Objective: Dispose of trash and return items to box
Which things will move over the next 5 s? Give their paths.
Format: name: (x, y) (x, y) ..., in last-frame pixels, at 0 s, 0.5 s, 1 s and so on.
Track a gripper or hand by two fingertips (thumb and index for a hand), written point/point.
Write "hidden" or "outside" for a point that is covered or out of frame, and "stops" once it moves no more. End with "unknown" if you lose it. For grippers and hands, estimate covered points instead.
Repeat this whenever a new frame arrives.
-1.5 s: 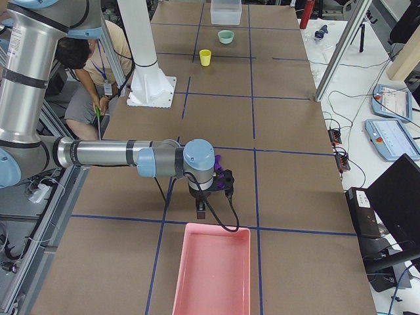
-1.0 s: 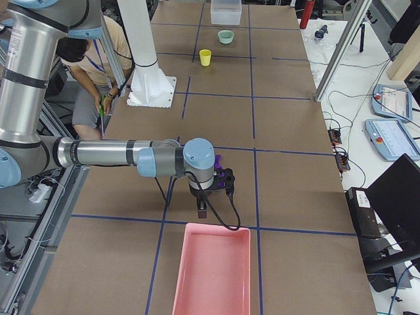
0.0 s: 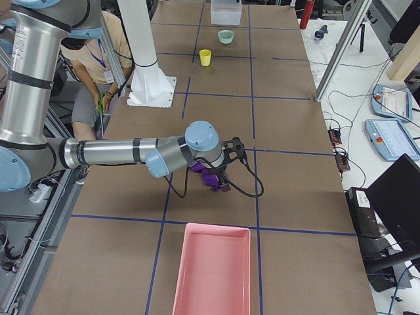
yellow cup: (205, 58) (205, 58) (205, 58) (205, 58) (206, 57) (208, 56) (209, 55) (213, 45) (221, 26) (228, 8) (227, 2)
hand on the left: (100, 104)/(98, 110) (100, 106)/(99, 111) (100, 107)/(99, 113) (100, 108)/(99, 114) (100, 108)/(99, 114) (100, 108)/(99, 114) (100, 108)/(99, 114) (101, 102)/(100, 107) (102, 89)/(103, 93) (103, 76)/(106, 80) (95, 76)/(98, 79)
robot's left gripper: outside/(238, 5) (247, 6)/(241, 9) (238, 22)/(233, 25) (223, 37)/(220, 41) (212, 47)/(211, 53) (208, 50)/(206, 55) (208, 53)/(207, 55) (216, 44)/(216, 44) (231, 13)/(230, 13) outside outside
robot's right gripper: (220, 166)/(227, 186) (230, 160)/(234, 181) (235, 156)/(239, 178) stops

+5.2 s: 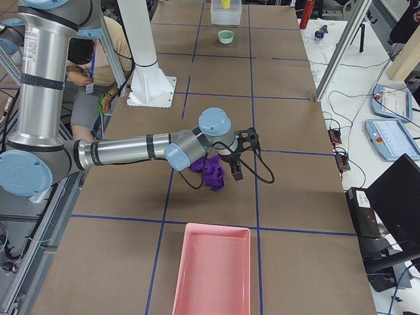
yellow cup: (226, 3) (223, 6) (221, 10) (218, 14) stops
purple cloth: (209, 172) (209, 172) (209, 172) (209, 172) (209, 172) (209, 172) (210, 173) (212, 174) (214, 175) (214, 203) (214, 238)
hand on the left: (90, 78)/(94, 81) (93, 76)/(96, 79) (95, 75)/(99, 78) (98, 73)/(102, 76) (100, 74)/(103, 78) (101, 76)/(105, 79) outside outside outside outside outside
robot's left gripper: outside (223, 3)/(223, 3) (220, 9)/(220, 9) (220, 10)/(218, 12) (224, 8)/(218, 11) (234, 0)/(226, 5) outside/(232, 3) outside/(233, 2) stops
robot's right gripper: (235, 156)/(240, 176) (236, 157)/(241, 177) (236, 155)/(241, 175) (235, 150)/(243, 169) (234, 148)/(242, 166) (224, 145)/(229, 162) (214, 154)/(220, 168) (213, 168)/(218, 179) (218, 173)/(218, 174) (229, 188)/(230, 189) (233, 226)/(235, 227)

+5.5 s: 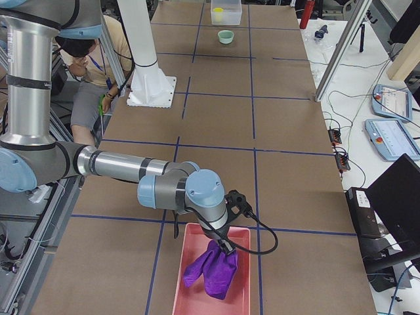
pale green bowl: (226, 37) (226, 37) (226, 37) (226, 37) (226, 37) (226, 37) (224, 29) (225, 16) (228, 2) (229, 3) (230, 5)
hand on the left: (84, 62)/(86, 59) (89, 67)/(92, 66) (95, 72)/(98, 72) (100, 77)/(104, 79) (99, 78)/(103, 81) (98, 80)/(102, 84) (99, 78)/(104, 82) (100, 77)/(105, 81) (99, 78)/(103, 82) (96, 73)/(100, 77) (94, 68)/(98, 72)
hand on the right: (103, 106)/(104, 112) (103, 106)/(104, 112) (103, 106)/(104, 112) (103, 106)/(104, 112) (101, 91)/(99, 96) (98, 76)/(95, 80) (99, 72)/(94, 76) (97, 71)/(93, 75) (94, 69)/(89, 73) (95, 68)/(90, 71) (97, 67)/(91, 70)
robot's left gripper: outside/(237, 2) (240, 10)/(235, 15) (233, 21)/(230, 25) (229, 30)/(227, 34) (228, 33)/(227, 35) (227, 35)/(227, 35) (226, 29)/(225, 29) (228, 12)/(228, 12) outside stops
robot's right gripper: (220, 234)/(226, 244) (231, 193)/(239, 215) (234, 170)/(240, 190) stops

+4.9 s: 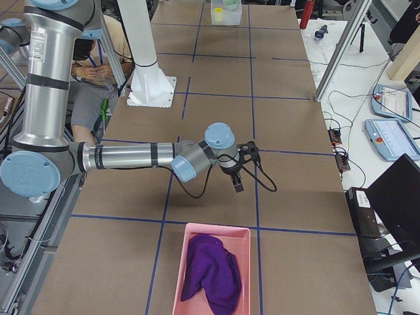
pale green bowl: (230, 3) (230, 12) (230, 17) stops
hand on the left: (94, 68)/(98, 72) (93, 65)/(97, 69) (92, 63)/(97, 67) (92, 64)/(96, 68) (91, 65)/(95, 68) (84, 62)/(84, 60) (83, 66)/(82, 65) (89, 79)/(89, 80) (94, 91)/(96, 95) (94, 84)/(97, 88) (93, 73)/(97, 77)
hand on the right: (96, 67)/(91, 70) (97, 65)/(92, 69) (97, 64)/(92, 68) (97, 63)/(92, 67) (96, 62)/(92, 66) outside outside outside (99, 60)/(95, 63) (100, 68)/(96, 71) (100, 77)/(97, 80)
robot's left gripper: outside (231, 4)/(231, 5) (233, 3)/(230, 7) outside/(232, 5) outside/(228, 2) outside stops
robot's right gripper: (234, 169)/(240, 188) (235, 170)/(241, 189) (235, 171)/(241, 190) (234, 173)/(240, 192) (227, 173)/(231, 193) (221, 182)/(225, 203) (219, 187)/(222, 210) (219, 186)/(220, 209) (219, 185)/(221, 207) (222, 182)/(225, 205) (224, 181)/(226, 203)

